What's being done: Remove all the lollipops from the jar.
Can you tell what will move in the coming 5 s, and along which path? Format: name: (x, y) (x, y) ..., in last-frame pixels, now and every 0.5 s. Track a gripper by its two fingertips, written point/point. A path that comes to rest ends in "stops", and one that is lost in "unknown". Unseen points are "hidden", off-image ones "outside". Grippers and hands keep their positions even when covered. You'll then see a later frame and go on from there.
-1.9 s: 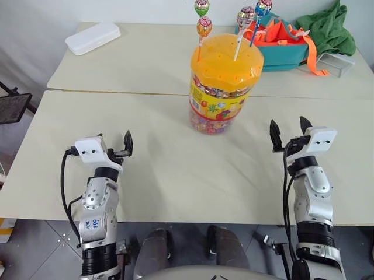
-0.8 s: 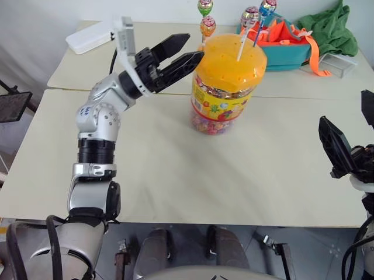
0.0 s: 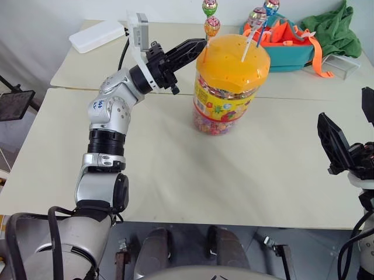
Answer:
orange lollipop: (210, 34) (210, 34) (207, 34) (139, 105) (112, 140) (115, 136) hidden hidden (113, 135) (109, 135) (105, 136)
green lollipop: (209, 14) (208, 14) (208, 16) (203, 17) (203, 18) (205, 18) (198, 15) (186, 4) (136, 108) (125, 154) (123, 160)
blue lollipop: (269, 14) (269, 14) (271, 15) (267, 15) (265, 15) (268, 16) (263, 14) (261, 13) (268, 15) (262, 14) (257, 12)
purple lollipop with white stick: (254, 26) (252, 26) (258, 29) (253, 28) (252, 28) (255, 29) (251, 28) (253, 30) (256, 30) (250, 29) (245, 27)
left gripper: (205, 39)/(207, 42) (197, 43)/(204, 51) (210, 41)/(213, 43) (142, 109)/(144, 111) (106, 135)/(114, 139) (130, 63)/(141, 75) (192, 22)/(201, 28) (182, 4)/(186, 5) (135, 109)/(138, 111) (117, 130)/(131, 141) (126, 97)/(141, 114)
right gripper: (321, 113)/(364, 87) (311, 108)/(353, 81) (309, 111)/(349, 82) (273, 147)/(290, 107) (268, 155)/(280, 115) (303, 127)/(329, 95) (321, 101)/(356, 74) (300, 105)/(331, 67) (264, 154)/(270, 109) (264, 130)/(277, 92) (253, 81)/(271, 55)

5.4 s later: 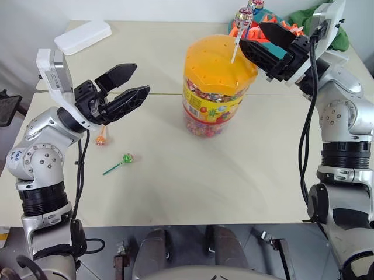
blue lollipop: (254, 10) hidden hidden (311, 147) (309, 149) stops
purple lollipop with white stick: (242, 26) (246, 27) (243, 26) (240, 26) (244, 26) (243, 24) (240, 25) (247, 27) hidden hidden (328, 153)
left gripper: (137, 65)/(150, 87) (134, 66)/(146, 89) (146, 91)/(155, 120) (158, 112)/(163, 145) (138, 86)/(146, 111) (136, 80)/(146, 104) (137, 79)/(147, 104) (139, 78)/(148, 104) (147, 69)/(155, 100) (158, 95)/(163, 128) (169, 129)/(171, 163)
right gripper: (240, 41)/(260, 24) (267, 13)/(274, 8) (295, 75)/(297, 74) (308, 144)/(318, 135) (258, 81)/(270, 55) (225, 67)/(231, 49) (244, 62)/(250, 49) (227, 58)/(232, 46) (276, 11)/(279, 9) (307, 70)/(313, 67) (330, 158)/(340, 152)

